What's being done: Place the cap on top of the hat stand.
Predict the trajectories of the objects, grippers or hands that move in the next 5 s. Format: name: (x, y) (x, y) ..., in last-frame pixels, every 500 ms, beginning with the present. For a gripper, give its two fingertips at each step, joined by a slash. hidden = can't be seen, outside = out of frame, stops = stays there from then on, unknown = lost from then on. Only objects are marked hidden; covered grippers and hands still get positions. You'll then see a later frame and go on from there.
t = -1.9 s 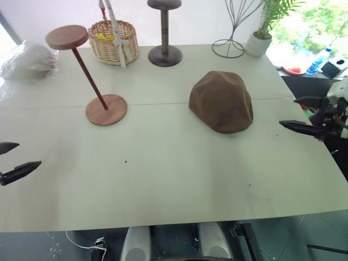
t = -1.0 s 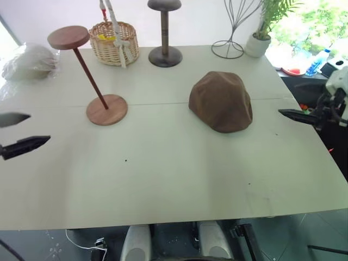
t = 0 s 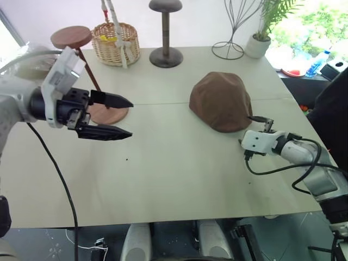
brown flat cap: (221, 102) (215, 102) (212, 100) (203, 87) (126, 30) (53, 12) (45, 38) (50, 54) (54, 54) (60, 54) (63, 51)
left gripper: (134, 105)/(133, 134) (136, 105)/(135, 133) (138, 104)/(137, 133) (120, 94)/(125, 121) (54, 71)/(78, 104) (9, 63)/(28, 96) outside outside (8, 54)/(40, 79) (48, 68)/(72, 103) (73, 61)/(97, 100)
right gripper: (247, 117)/(238, 140) (236, 103)/(229, 128) (230, 104)/(226, 119) (222, 88)/(220, 94) (150, 27)/(149, 30) (76, 10)/(76, 14) (68, 39)/(68, 47) (92, 47)/(87, 77) (105, 50)/(107, 87) (170, 48)/(163, 77) (205, 39)/(199, 62)

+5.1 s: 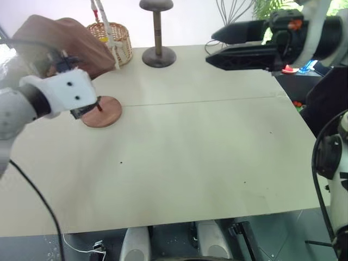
brown flat cap: (63, 50) (65, 48) (69, 45) (69, 48) (70, 38) (72, 51) (73, 52) (73, 53) (72, 53) (72, 52) (68, 52)
left gripper: (77, 59)/(101, 97) (88, 61)/(103, 87) (97, 64)/(102, 73) (87, 53)/(90, 61) (66, 33)/(72, 55) (41, 27)/(69, 74) (53, 55)/(75, 92) (75, 41)/(89, 81) (74, 40)/(84, 78) (67, 45)/(73, 75) (61, 52)/(64, 70)
right gripper: (210, 36)/(205, 59) (211, 32)/(206, 55) (212, 28)/(207, 51) (211, 29)/(206, 53) (210, 36)/(205, 59) (215, 40)/(207, 61) stops

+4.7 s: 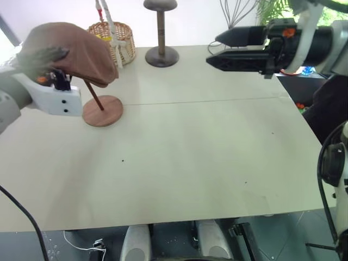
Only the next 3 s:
brown flat cap: (71, 53) (67, 51) (63, 50) (62, 48) (73, 56) (71, 57) (69, 58)
left gripper: (70, 50)/(72, 72) (56, 53)/(58, 69) (42, 55)/(45, 65) (35, 56)/(37, 65) (48, 61)/(50, 73) outside outside
right gripper: (215, 39)/(206, 60) (214, 39)/(205, 61) (213, 39)/(205, 61) (215, 34)/(207, 57) (216, 30)/(208, 52) (215, 30)/(209, 50) (215, 30)/(209, 48)

